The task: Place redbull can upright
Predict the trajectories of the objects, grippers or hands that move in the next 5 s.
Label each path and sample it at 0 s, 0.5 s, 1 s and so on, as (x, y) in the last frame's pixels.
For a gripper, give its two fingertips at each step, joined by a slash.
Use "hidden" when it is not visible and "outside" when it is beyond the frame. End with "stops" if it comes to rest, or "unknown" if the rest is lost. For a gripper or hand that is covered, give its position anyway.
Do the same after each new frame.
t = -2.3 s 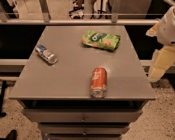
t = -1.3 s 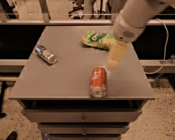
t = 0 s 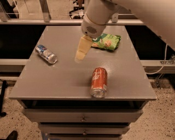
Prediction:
silver and blue Red Bull can: (46, 54) (46, 54) (46, 54) (46, 54) (46, 54) (46, 54) (46, 54) (48, 53) (50, 52) (58, 41) (64, 35)
robot gripper with yellow fingers: (78, 61)/(87, 33) (62, 59)/(75, 33) (46, 57)/(62, 34) (35, 56)/(54, 35) (32, 58)/(54, 38) (31, 61)/(53, 41) (34, 60)/(51, 44) (39, 58)/(49, 47) (42, 56)/(49, 48) (47, 44)/(53, 36) (53, 37)/(59, 29)

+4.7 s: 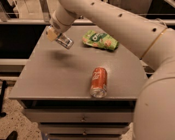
silver and blue Red Bull can: (60, 37) (66, 34) (71, 32) (78, 30) (86, 31) (92, 34) (93, 39) (94, 43) (95, 45) (96, 47) (97, 48)
robot gripper with yellow fingers: (49, 40)/(55, 32) (55, 35)/(61, 28) (61, 31)/(67, 23) (68, 28)/(74, 20) (77, 29)/(83, 21) (84, 31)/(89, 23) (86, 36)/(91, 28) (87, 40)/(93, 32) (88, 42)/(94, 35) (90, 45)/(95, 37) (93, 52)/(99, 36)

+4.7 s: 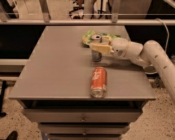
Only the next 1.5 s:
robot gripper with yellow fingers: (90, 46)/(96, 38) (95, 55)/(101, 36) (104, 56)/(112, 32) (112, 54)/(120, 29)

